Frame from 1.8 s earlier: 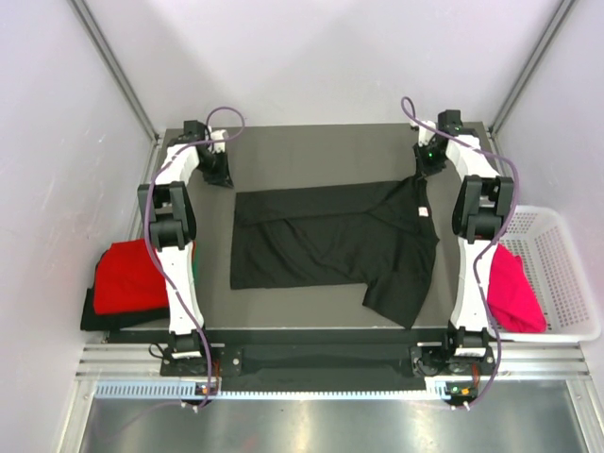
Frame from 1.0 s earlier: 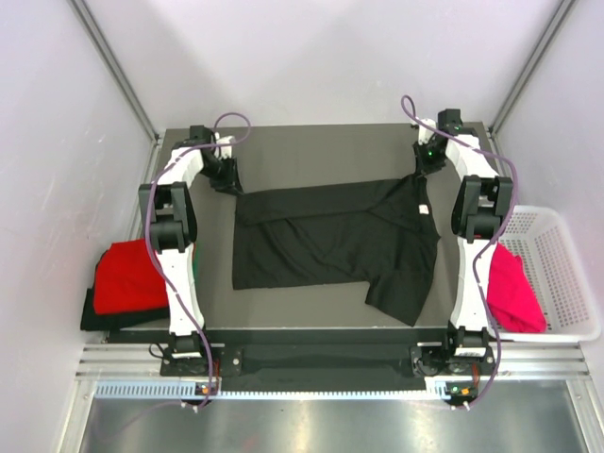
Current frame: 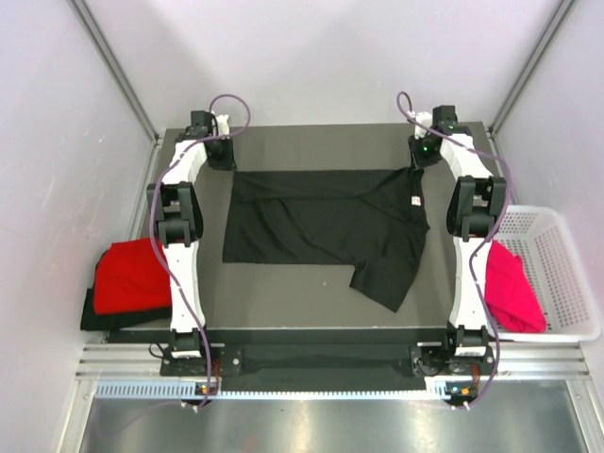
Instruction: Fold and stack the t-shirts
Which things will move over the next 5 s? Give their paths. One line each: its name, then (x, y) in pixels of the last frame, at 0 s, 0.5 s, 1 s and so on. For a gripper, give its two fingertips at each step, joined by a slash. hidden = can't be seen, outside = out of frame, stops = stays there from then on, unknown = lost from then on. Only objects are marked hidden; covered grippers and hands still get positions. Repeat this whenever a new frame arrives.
robot's left gripper: (232, 169)/(236, 169) (227, 153)/(239, 153) (248, 199)/(257, 199) (248, 202)/(257, 201) (247, 201)/(257, 201) (247, 201)/(257, 201) (245, 199)/(255, 199) (238, 182)/(252, 183) (232, 182)/(247, 181) (232, 178)/(247, 176) (238, 176)/(243, 175)
robot's right gripper: (412, 169)/(416, 168) (423, 157)/(430, 154) (377, 195)/(381, 193) (373, 193)/(378, 189) (375, 197)/(381, 193) (377, 196)/(377, 196) (369, 208)/(372, 205) (384, 184)/(390, 180) (411, 181)/(419, 179) (421, 174)/(430, 173) (424, 173)/(426, 172)

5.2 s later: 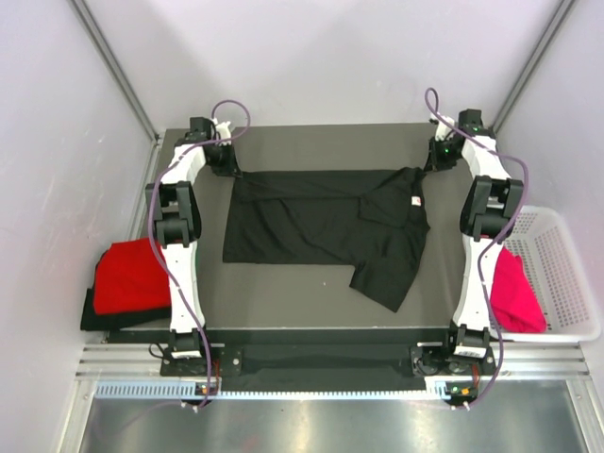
black t-shirt: (333, 225) (332, 220) (332, 215) (332, 215) (332, 215) (332, 215) (332, 215) (332, 215) (331, 213) (331, 213) (329, 207)
robot's left gripper: (241, 176)/(241, 176) (238, 171)/(238, 171) (231, 161)/(241, 160) (215, 135)/(232, 134) (219, 218)/(232, 221) (212, 225)/(226, 228) (210, 227)/(225, 230) (212, 230)/(227, 233) (218, 245)/(231, 246) (222, 248)/(227, 248) (228, 246)/(228, 246)
robot's right gripper: (423, 173)/(423, 173) (424, 167)/(424, 167) (420, 161)/(425, 160) (438, 156)/(451, 153) (420, 252)/(427, 243) (398, 304)/(397, 290) (394, 301)/(392, 288) (390, 294)/(390, 294) (389, 277)/(389, 277) (390, 276)/(390, 276) (403, 262)/(403, 262)

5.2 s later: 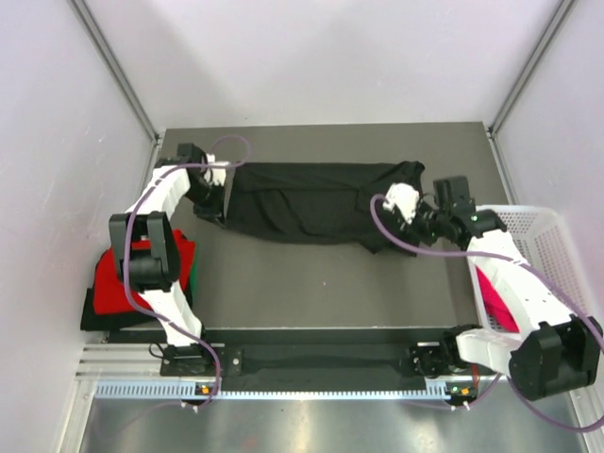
black t-shirt: (327, 204) (327, 195) stops
robot's left gripper: (225, 225)/(225, 225) (227, 198)/(227, 198) (231, 190)/(231, 190) (232, 189)/(233, 189) (239, 185)/(243, 185) (247, 206)/(250, 206) (246, 206)/(249, 206) (238, 202)/(242, 202) (238, 201)/(242, 202) (239, 201)/(243, 202) (238, 208)/(242, 209)
robot's right gripper: (412, 231)/(412, 231) (409, 183)/(409, 183) (402, 170)/(402, 170) (401, 167)/(403, 165) (398, 167)/(403, 164) (386, 195)/(388, 193) (373, 170)/(377, 168) (388, 176)/(393, 173) (369, 185)/(373, 182) (359, 187)/(364, 184) (363, 164)/(369, 160)

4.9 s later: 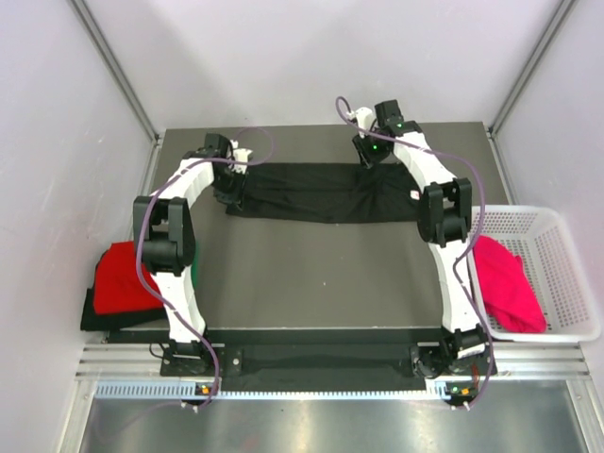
black t-shirt: (327, 192) (327, 192) (327, 192) (327, 192) (328, 195) (329, 198) (329, 198) (329, 199) (330, 206) (330, 219) (329, 229)
robot's left gripper: (238, 207)/(242, 208) (229, 197)/(242, 201) (231, 202)/(242, 206) (234, 205)/(241, 207) (234, 216)/(234, 216) (221, 199)/(232, 205) (223, 209)/(238, 214) (235, 215)/(235, 215) (228, 239)/(228, 239) (258, 282)/(259, 284) (263, 240)/(271, 253)
robot's right gripper: (362, 165)/(368, 161) (397, 175)/(410, 166) (411, 221)/(422, 212) (421, 223)/(424, 221) (427, 234)/(427, 234) (429, 239)/(429, 239) (428, 239)/(428, 239) (427, 239)/(427, 239) (424, 203)/(424, 203) (426, 192)/(426, 192) (427, 191)/(427, 191)

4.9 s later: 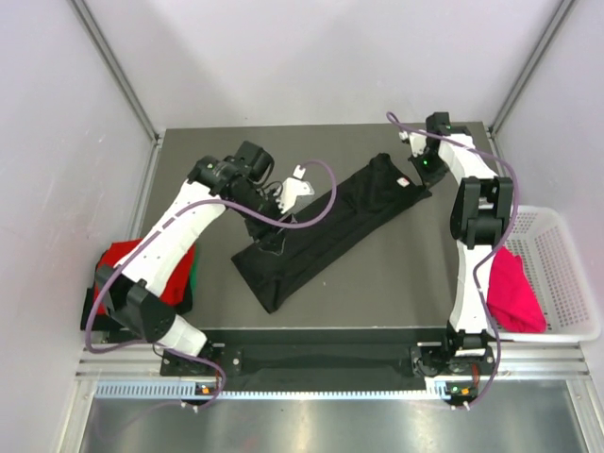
robot's left gripper: (275, 237)/(281, 252) (226, 247)/(239, 257) (236, 257)/(239, 258) (243, 265)/(243, 265) (245, 269)/(245, 269) (249, 267)/(249, 267) (239, 264)/(256, 270) (244, 246)/(263, 261) (237, 252)/(257, 268) (247, 265)/(268, 275) (248, 261)/(269, 270)
robot's right gripper: (427, 190)/(427, 190) (429, 197)/(429, 197) (429, 195)/(430, 195) (428, 160)/(435, 157) (397, 180)/(404, 177) (401, 180)/(401, 180) (370, 154)/(371, 154) (343, 128)/(356, 116) (366, 154)/(377, 147) (341, 279)/(349, 272) (325, 310)/(326, 298)

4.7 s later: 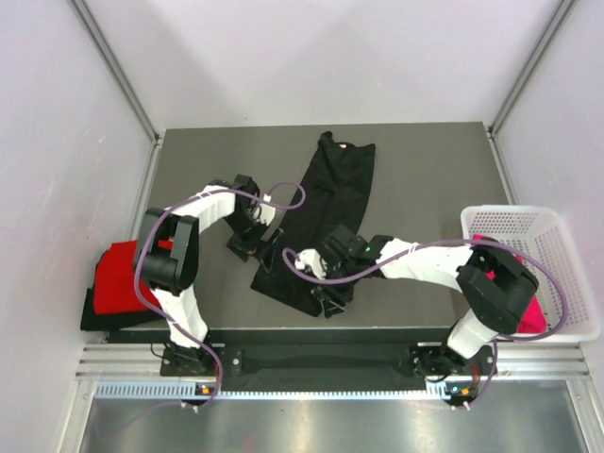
robot's left gripper: (248, 261)/(269, 270) (247, 260)/(268, 268) (244, 260)/(265, 266) (243, 260)/(265, 266) (242, 260)/(265, 265) (243, 270)/(263, 267) (259, 283)/(273, 280) (259, 291)/(276, 290) (260, 293)/(272, 293) (264, 298)/(274, 299) (267, 301)/(272, 301)
robot's right gripper: (326, 313)/(328, 302) (318, 316)/(318, 303) (318, 324)/(316, 312) (317, 315)/(317, 315) (342, 326)/(341, 323) (347, 292)/(350, 283) (345, 306)/(349, 302) (346, 322)/(354, 321) (336, 325)/(344, 324) (338, 322)/(346, 321) (339, 320)/(346, 319)

